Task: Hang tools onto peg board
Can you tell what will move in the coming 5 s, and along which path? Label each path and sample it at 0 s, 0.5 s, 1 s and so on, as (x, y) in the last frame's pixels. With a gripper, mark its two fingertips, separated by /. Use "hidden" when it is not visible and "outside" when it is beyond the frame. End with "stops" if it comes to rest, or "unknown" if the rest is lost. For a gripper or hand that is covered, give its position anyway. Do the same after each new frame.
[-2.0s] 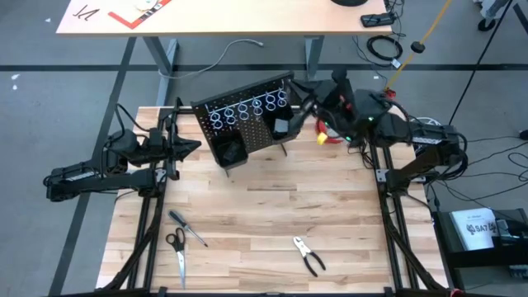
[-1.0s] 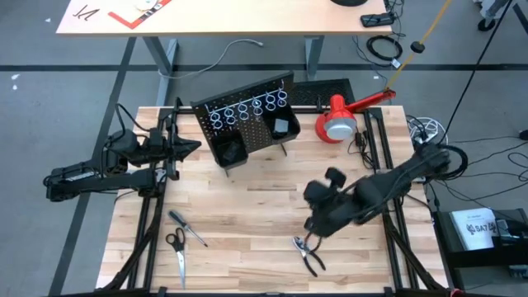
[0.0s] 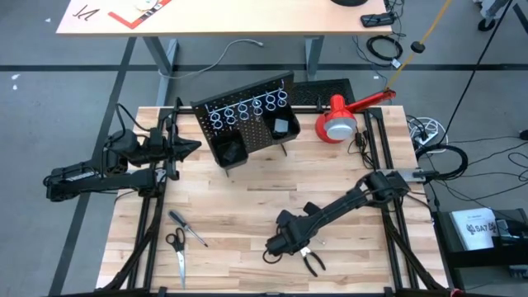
smaller silver wrench: (257, 111) (257, 111) (257, 111) (257, 111) (257, 111) (257, 110) (257, 108) (255, 101) (272, 106) (285, 126) hidden
robot's right gripper: (302, 226)/(302, 226) (296, 228)/(298, 225) (286, 221)/(291, 211) (270, 151)/(277, 143) (255, 107)/(262, 99) (252, 101)/(258, 95) (255, 98)/(255, 98) (253, 92)/(253, 91) (274, 86)/(274, 86) (290, 154)/(290, 154) (298, 211)/(298, 211)

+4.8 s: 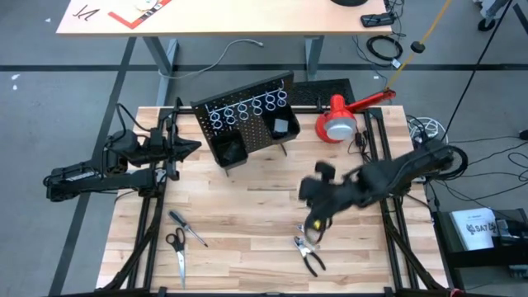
robot's right gripper: (299, 197)/(299, 197) (300, 222)/(300, 222) (300, 220)/(300, 220) (295, 221)/(299, 214) (272, 199)/(275, 190) (280, 150)/(282, 141) (274, 135)/(275, 127) (274, 133)/(274, 126) (269, 134)/(269, 134) (269, 135)/(269, 134) (267, 137)/(266, 129)

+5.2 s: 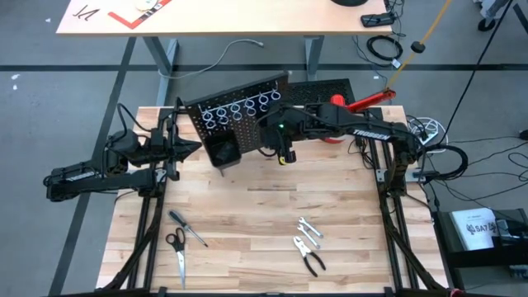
black pegboard with hooks and bins: (239, 119) (236, 118) (235, 118) (235, 118) (233, 117) (231, 116) stops
robot's right gripper: (265, 140)/(264, 133) (262, 138)/(262, 138) (263, 131)/(263, 131) (266, 132)/(266, 131) (260, 133)/(259, 124) (257, 135)/(256, 128) (255, 134)/(255, 134) (256, 130)/(256, 130) (266, 129)/(266, 128) (267, 132)/(266, 120) (262, 136)/(260, 127)

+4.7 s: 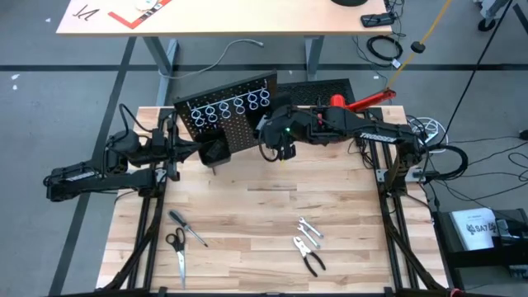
robot's right gripper: (266, 129)/(265, 118) (258, 136)/(255, 128) (254, 134)/(252, 126) (251, 133)/(250, 132) (251, 131)/(251, 131) (253, 129)/(253, 129) (256, 130)/(255, 124) (249, 134)/(247, 127) (244, 132)/(244, 132) (248, 128)/(248, 128) (250, 127)/(250, 125)

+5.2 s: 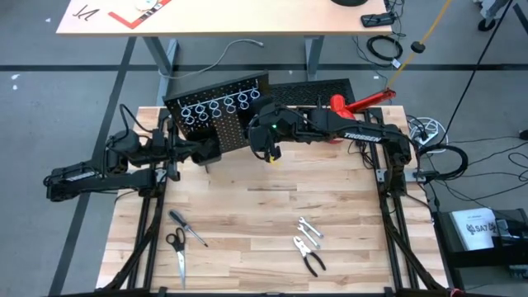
robot's left gripper: (203, 145)/(203, 145) (203, 145)/(203, 145) (203, 145)/(203, 145) (203, 145)/(203, 145) (200, 145)/(200, 146) (205, 139)/(206, 140) (205, 146)/(205, 147) (191, 143)/(191, 144) (165, 129)/(166, 130) (161, 117)/(162, 117) (164, 114)/(164, 115)
robot's right gripper: (248, 132)/(247, 126) (242, 134)/(240, 128) (239, 128)/(239, 128) (243, 126)/(243, 126) (256, 133)/(256, 133) (280, 139)/(280, 139) (285, 145)/(285, 145) (284, 140)/(285, 132) (276, 137)/(277, 121) (275, 115)/(275, 108) (274, 85)/(274, 85)

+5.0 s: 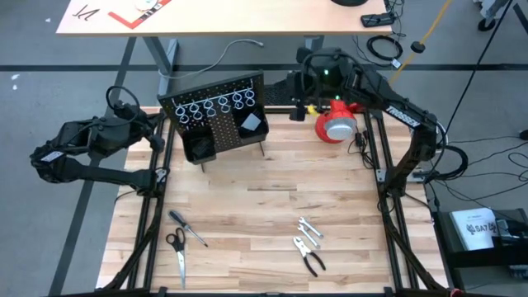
robot's left gripper: (164, 114)/(164, 115) (165, 114)/(166, 115) (176, 114)/(176, 115) (181, 113)/(182, 114) (180, 113)/(180, 113) (170, 112)/(170, 112) (169, 112)/(170, 113) (171, 114)/(171, 114) (178, 124)/(178, 125) (189, 148)/(192, 154) (197, 149)/(202, 155)
robot's right gripper: (274, 85)/(274, 85) (271, 65)/(271, 65) (263, 71)/(263, 71) (262, 82)/(262, 82) (275, 82)/(275, 80) (278, 125)/(275, 114) (257, 131)/(253, 123) (250, 133)/(246, 125) (253, 138)/(249, 130) (274, 125)/(272, 114) (279, 122)/(277, 112)

